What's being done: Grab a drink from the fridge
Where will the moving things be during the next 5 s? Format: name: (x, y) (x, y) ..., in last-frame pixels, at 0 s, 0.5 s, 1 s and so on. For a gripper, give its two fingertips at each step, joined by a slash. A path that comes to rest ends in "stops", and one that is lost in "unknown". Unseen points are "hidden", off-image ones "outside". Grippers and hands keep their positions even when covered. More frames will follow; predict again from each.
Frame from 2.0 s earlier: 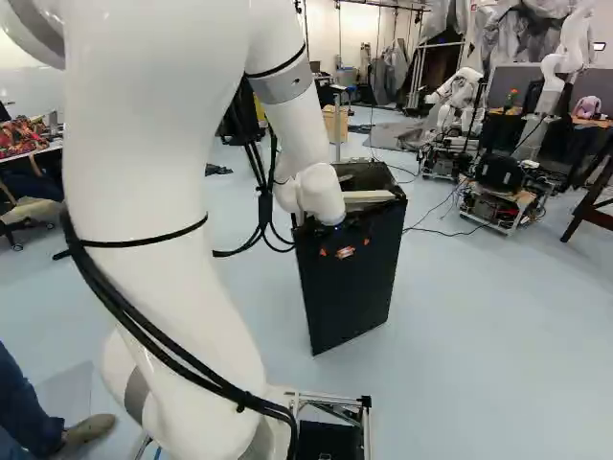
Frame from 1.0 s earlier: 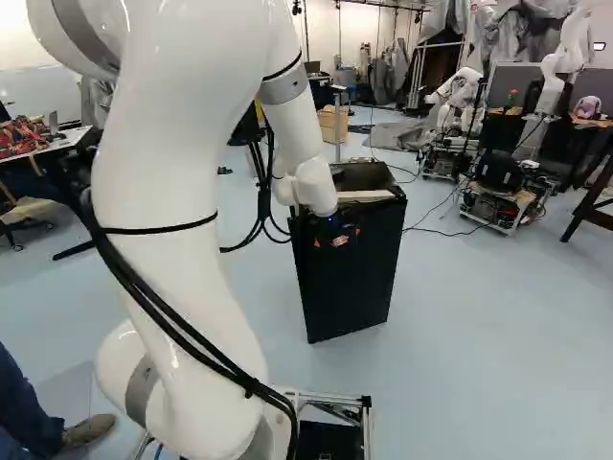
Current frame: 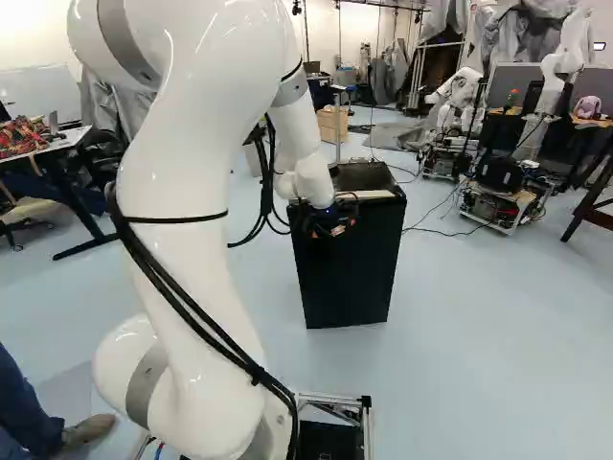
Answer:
black robot gripper: (314, 236)/(352, 222) (314, 234)/(352, 221) (314, 233)/(351, 219) (314, 234)/(351, 220) (312, 237)/(351, 226) (306, 240)/(346, 232) (302, 228)/(343, 226) (302, 211)/(344, 213) (304, 200)/(345, 203) (306, 192)/(345, 195) (300, 191)/(336, 195)

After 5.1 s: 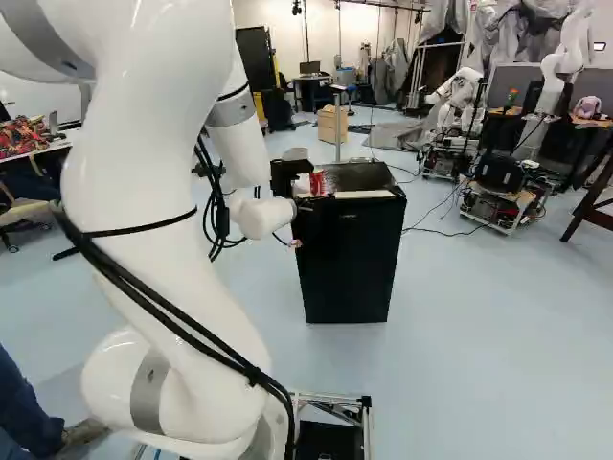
red soda can: (316, 182) (316, 182) (316, 182) (316, 182) (316, 182) (316, 182) (316, 182) (315, 181) (313, 178) (313, 172) (312, 169)
black robot gripper: (299, 191)/(334, 195) (298, 189)/(333, 193) (299, 184)/(334, 187) (301, 178)/(334, 181) (301, 178)/(333, 182) (301, 179)/(334, 184) (302, 177)/(335, 181) (303, 176)/(331, 179) (305, 175)/(325, 178) (304, 170)/(325, 172) (303, 167)/(324, 170)

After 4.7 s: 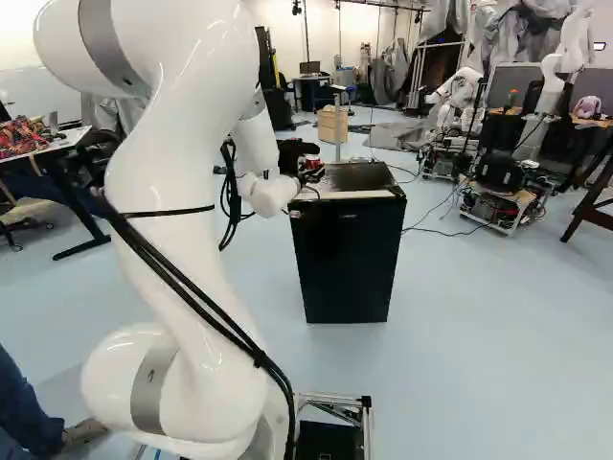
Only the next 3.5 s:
red soda can: (312, 169) (311, 169) (308, 172) (302, 179) (294, 194) (286, 210) (283, 221) (281, 223)
black robot gripper: (304, 167)/(325, 170) (303, 167)/(324, 170) (300, 169)/(321, 172) (293, 176)/(316, 178) (286, 190)/(309, 192) (277, 206)/(301, 208) (273, 217)/(297, 219) (272, 219)/(296, 222)

